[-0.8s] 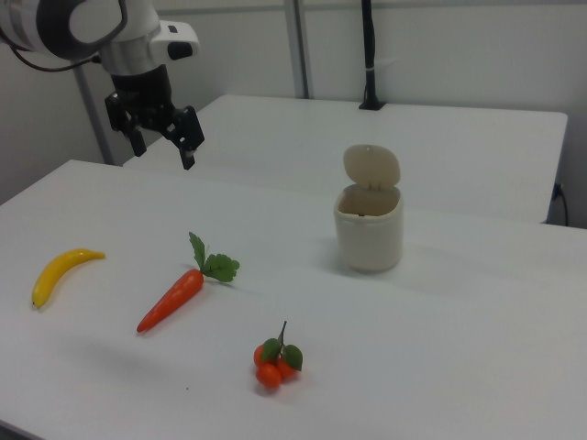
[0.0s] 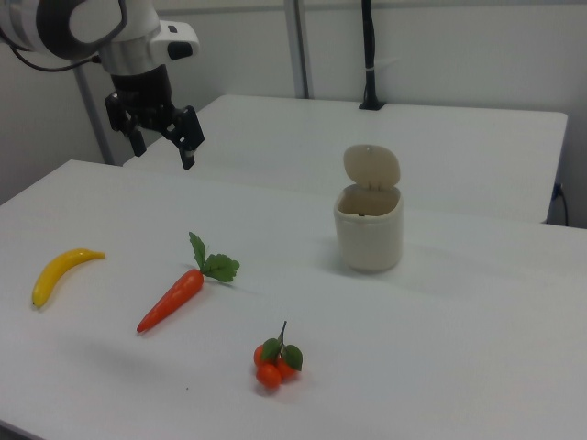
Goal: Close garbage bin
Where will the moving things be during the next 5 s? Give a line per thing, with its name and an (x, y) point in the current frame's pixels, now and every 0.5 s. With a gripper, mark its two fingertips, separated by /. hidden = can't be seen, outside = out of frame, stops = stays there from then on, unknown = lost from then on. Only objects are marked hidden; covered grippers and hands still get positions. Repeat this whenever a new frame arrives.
gripper: (189, 165)/(145, 154) (187, 167)/(150, 158) (173, 167)/(170, 166) (171, 166)/(171, 166) (212, 150)/(211, 150) (264, 139)/(264, 139) (300, 126)/(300, 126) (339, 113)/(339, 113) (355, 122)/(354, 122) (360, 133)/(360, 133) (363, 139)/(363, 139)

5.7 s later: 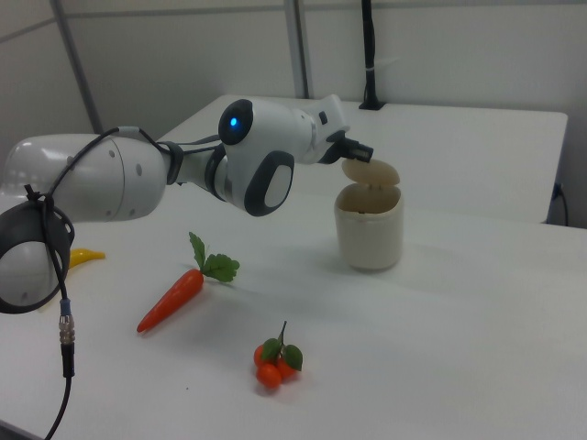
gripper: (370, 153)/(370, 153) (367, 169)/(367, 169) (364, 186)/(363, 186) (361, 202)/(361, 202) (361, 204)/(361, 204) (359, 185)/(359, 184) (328, 169)/(327, 169) (248, 178)/(231, 171) (198, 168)/(164, 148) (175, 165)/(140, 148) (179, 170)/(139, 161)

